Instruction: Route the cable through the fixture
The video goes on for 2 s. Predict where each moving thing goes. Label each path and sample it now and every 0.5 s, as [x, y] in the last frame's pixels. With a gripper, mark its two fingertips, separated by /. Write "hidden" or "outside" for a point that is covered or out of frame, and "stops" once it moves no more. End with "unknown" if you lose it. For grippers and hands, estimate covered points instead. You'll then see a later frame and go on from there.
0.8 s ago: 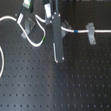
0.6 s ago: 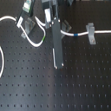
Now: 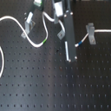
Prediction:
white cable: [47, 32] [47, 31] [48, 31] [49, 31] [48, 30]
robot gripper: [56, 23]/[57, 21] [60, 23]/[61, 21] [61, 21]/[62, 19] [64, 20]/[64, 18] [64, 19]/[65, 17]

